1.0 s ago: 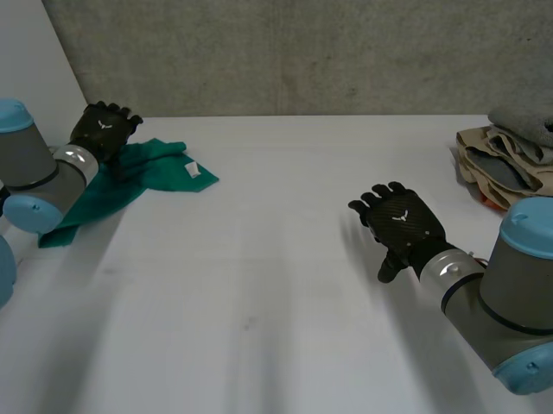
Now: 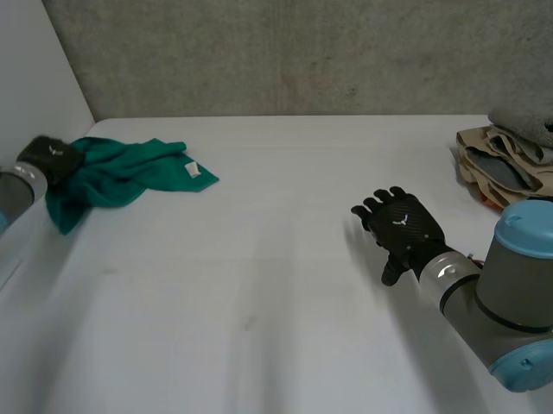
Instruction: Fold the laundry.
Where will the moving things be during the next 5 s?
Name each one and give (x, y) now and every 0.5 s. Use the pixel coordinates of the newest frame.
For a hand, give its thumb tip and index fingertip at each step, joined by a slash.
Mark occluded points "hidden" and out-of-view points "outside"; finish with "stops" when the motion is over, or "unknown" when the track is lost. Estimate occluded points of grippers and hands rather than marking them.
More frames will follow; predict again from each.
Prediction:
green towel: (117, 175) (203, 177) (262, 244) (259, 242) (251, 217) (263, 216) (271, 217) (266, 225) (267, 229) (272, 188) (268, 144)
left robot hand: (71, 179)/(84, 162) (257, 67)/(259, 41) (237, 181)/(257, 101) (161, 190)/(188, 117) (245, 198)/(266, 173) (238, 219)/(253, 193) (223, 239)/(238, 210) (180, 262)/(215, 214) (164, 271)/(201, 227) (164, 191)/(178, 168) (146, 127)/(152, 104)
right robot hand: (386, 283)/(352, 210) (406, 263)/(378, 189) (408, 260)/(382, 183) (347, 260)/(331, 226) (313, 95)/(304, 79) (333, 166)/(321, 148) (349, 227)/(334, 202) (341, 251)/(333, 201) (349, 234)/(342, 187) (378, 144)/(367, 122) (386, 120)/(373, 94)

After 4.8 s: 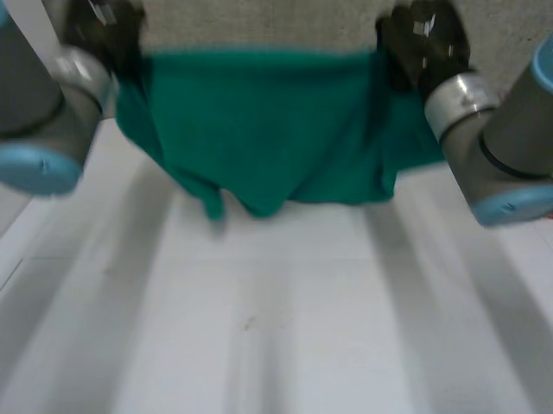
green towel: (272, 128) (261, 169) (267, 199) (273, 201) (276, 95) (275, 162) (290, 200) (292, 205) (290, 206) (286, 189) (281, 164)
left robot hand: (140, 79)/(143, 57) (156, 198)/(164, 174) (157, 231)/(176, 200) (159, 257)/(186, 221) outside (137, 201)/(145, 183) (132, 212)/(142, 194) (122, 221)/(133, 204) (112, 230)/(124, 212) (101, 174)/(113, 156) (92, 97)/(105, 76)
right robot hand: (393, 82)/(381, 53) (374, 177)/(362, 155) (380, 211)/(367, 190) (392, 209)/(380, 187) (425, 60)/(420, 35) (400, 175)/(390, 153) (428, 234)/(420, 219) (441, 242)/(434, 226) (446, 245)/(438, 226) (460, 190)/(449, 170) (474, 115)/(462, 95)

